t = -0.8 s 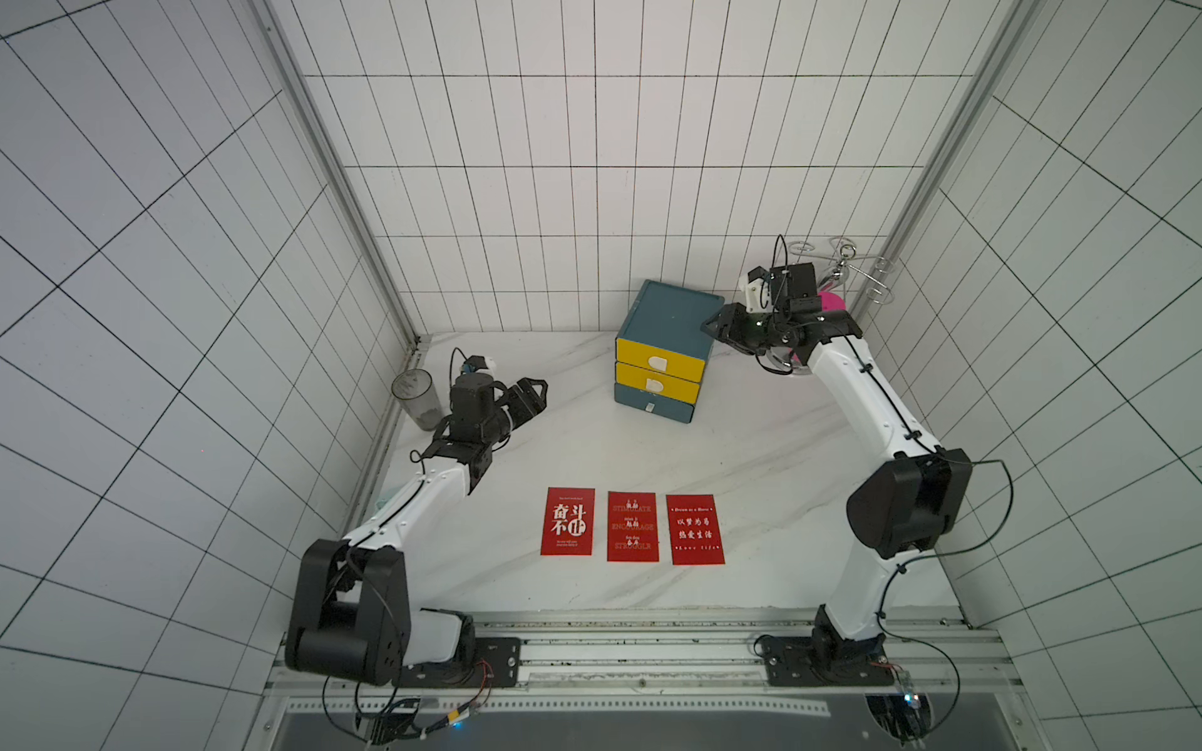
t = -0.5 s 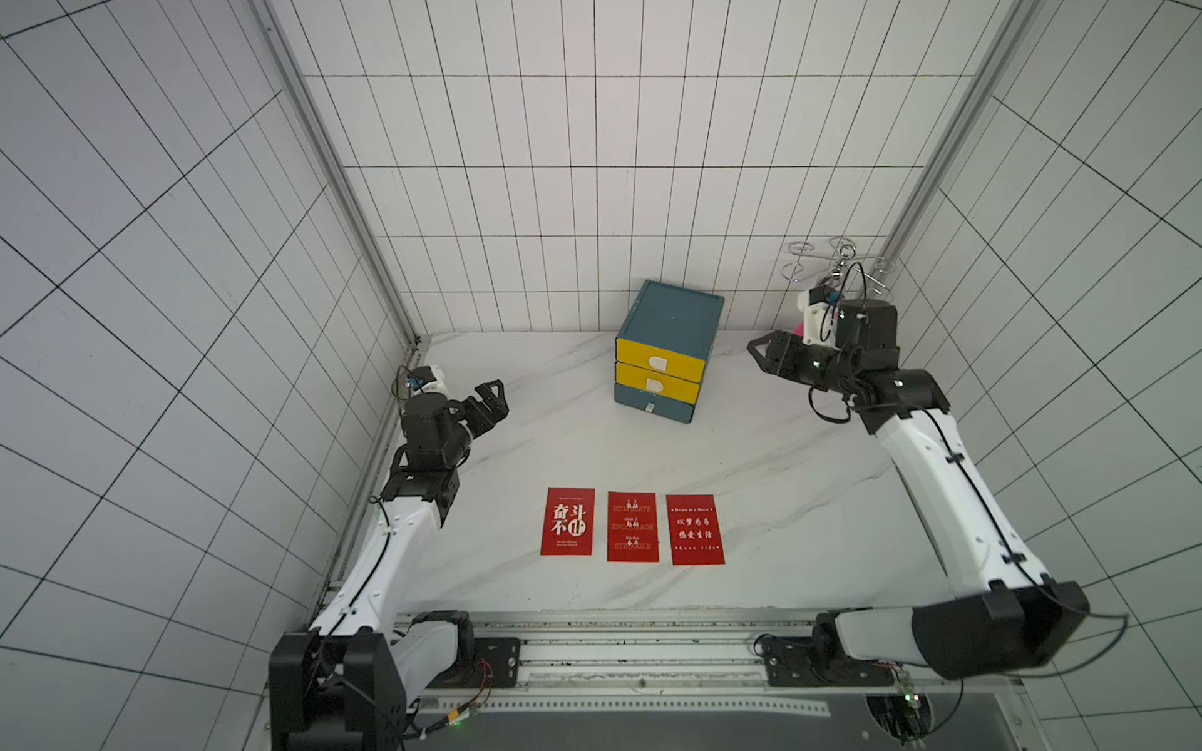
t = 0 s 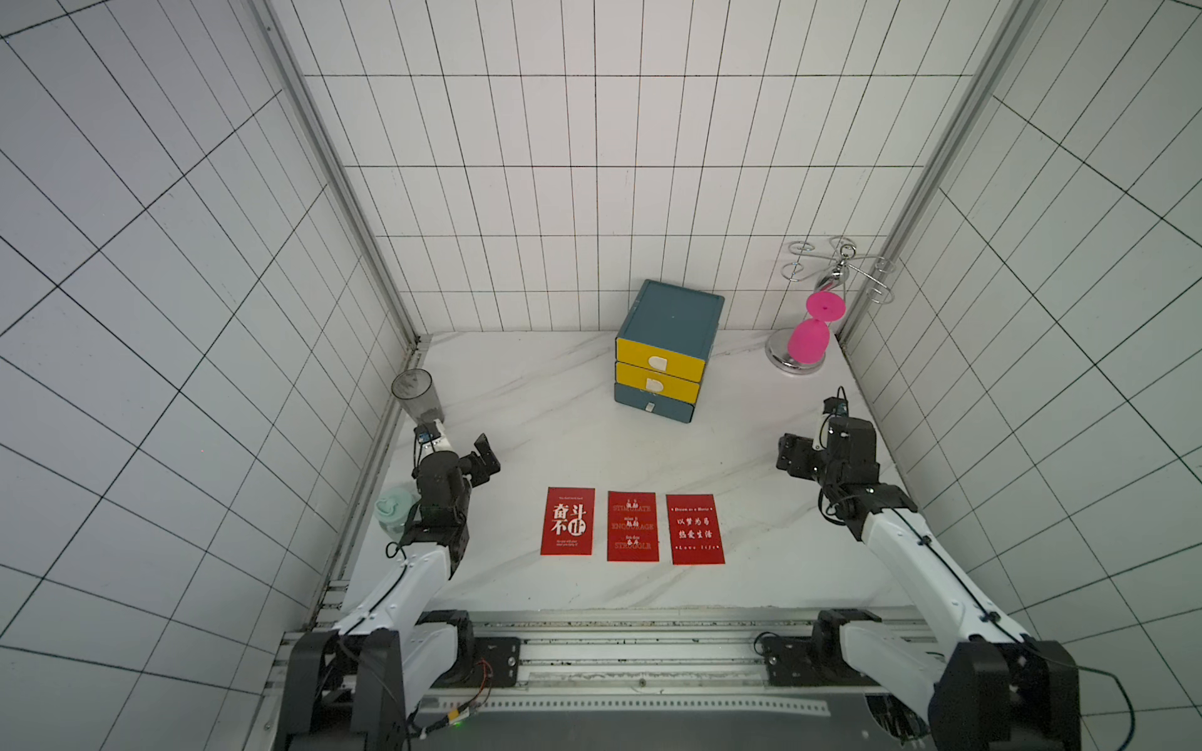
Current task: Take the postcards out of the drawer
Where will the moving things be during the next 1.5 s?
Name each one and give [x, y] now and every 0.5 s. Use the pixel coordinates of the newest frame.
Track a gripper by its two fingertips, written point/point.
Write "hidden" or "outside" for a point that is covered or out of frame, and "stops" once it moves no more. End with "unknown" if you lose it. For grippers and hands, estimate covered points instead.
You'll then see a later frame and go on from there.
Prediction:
robot's left gripper: [439, 457]/[482, 438] [438, 440]/[482, 425] [450, 427]/[493, 418] [453, 430]/[496, 421]

